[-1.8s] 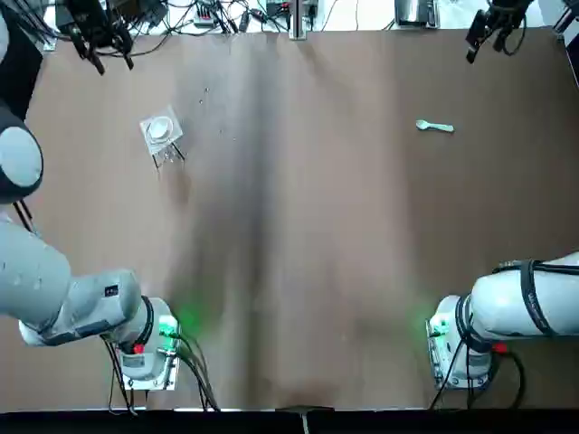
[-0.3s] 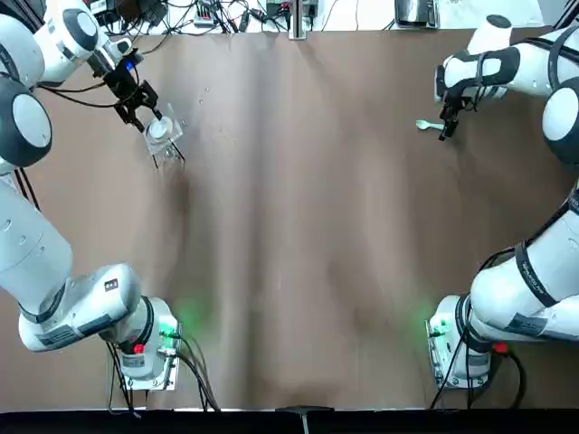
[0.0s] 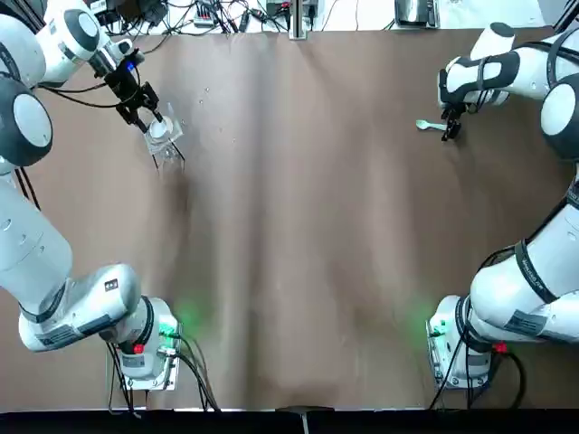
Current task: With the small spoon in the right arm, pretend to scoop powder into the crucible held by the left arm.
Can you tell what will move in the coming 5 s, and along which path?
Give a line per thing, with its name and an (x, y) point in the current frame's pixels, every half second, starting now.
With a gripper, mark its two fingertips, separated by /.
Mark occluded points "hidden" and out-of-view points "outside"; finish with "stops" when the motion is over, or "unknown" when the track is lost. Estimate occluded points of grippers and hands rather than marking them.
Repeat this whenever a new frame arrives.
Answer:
small white crucible: (159, 128) (159, 128) (159, 128) (162, 127) (178, 119) (201, 109) (224, 98) (247, 94) (269, 93) (275, 94) (277, 95)
small pale green spoon: (434, 126) (434, 126) (434, 126) (434, 125) (433, 125) (430, 125) (428, 125) (402, 131) (368, 140) (340, 154) (325, 157)
left gripper: (146, 132)/(161, 120) (148, 134)/(161, 124) (150, 135)/(160, 128) (152, 133)/(158, 129) (169, 126)/(173, 123) (193, 116)/(196, 112) (217, 106)/(220, 102) (240, 103)/(243, 99) (263, 103)/(266, 99) (269, 104)/(272, 100) (271, 105)/(274, 101)
right gripper: (444, 140)/(452, 137) (442, 137)/(451, 134) (441, 137)/(451, 136) (440, 131)/(447, 130) (438, 129)/(444, 127) (436, 129)/(440, 127) (434, 129)/(437, 127) (407, 136)/(410, 133) (372, 146)/(376, 143) (342, 160)/(346, 157) (326, 164)/(331, 162)

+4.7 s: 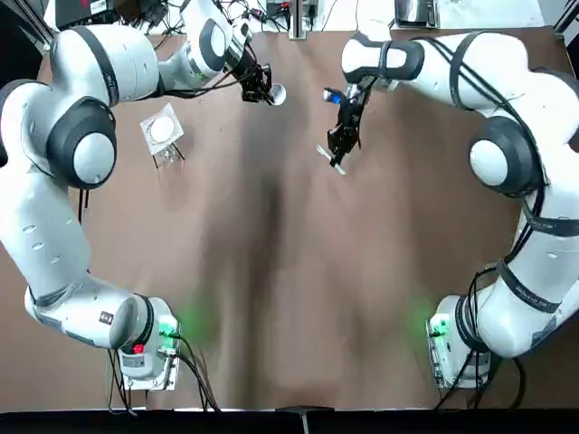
small white crucible: (276, 94) (277, 95) (278, 97) (279, 99) (284, 104) (295, 105) (296, 106) (296, 106) (278, 101) (252, 93) (217, 95)
small pale green spoon: (330, 159) (322, 157) (314, 154) (317, 142) (318, 114) (306, 107) (299, 113) (300, 111) (335, 110) (387, 110) (418, 114)
left gripper: (271, 105)/(273, 100) (271, 106)/(274, 102) (272, 107)/(275, 103) (273, 109)/(276, 105) (277, 113)/(280, 110) (288, 115)/(291, 111) (290, 116)/(293, 112) (290, 116)/(293, 112) (272, 110)/(275, 106) (245, 101)/(248, 97) (210, 103)/(213, 99)
right gripper: (332, 165)/(337, 163) (323, 164)/(328, 161) (314, 162)/(319, 159) (317, 151)/(321, 148) (318, 123)/(323, 120) (305, 115)/(311, 115) (296, 122)/(302, 123) (296, 120)/(301, 122) (334, 117)/(339, 118) (389, 117)/(393, 115) (423, 120)/(426, 117)

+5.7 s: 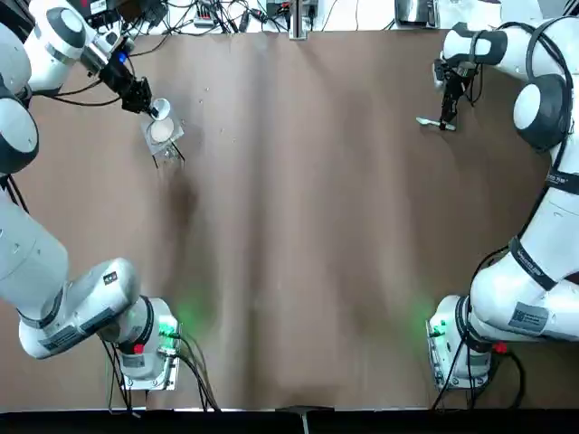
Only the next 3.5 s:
small white crucible: (160, 109) (160, 119) (160, 124) stops
left gripper: (154, 118)/(157, 114) (154, 126)/(157, 122) (149, 131)/(158, 124) (137, 101)/(153, 96) (125, 70)/(147, 68) (115, 45)/(143, 45) (112, 34)/(146, 36) (113, 32)/(149, 30)
right gripper: (441, 129)/(444, 126) (442, 134)/(448, 132) (440, 118)/(443, 110) (437, 93)/(450, 85) (434, 69)/(456, 59) (434, 50)/(464, 40) (439, 54)/(471, 44) (448, 53)/(482, 42)

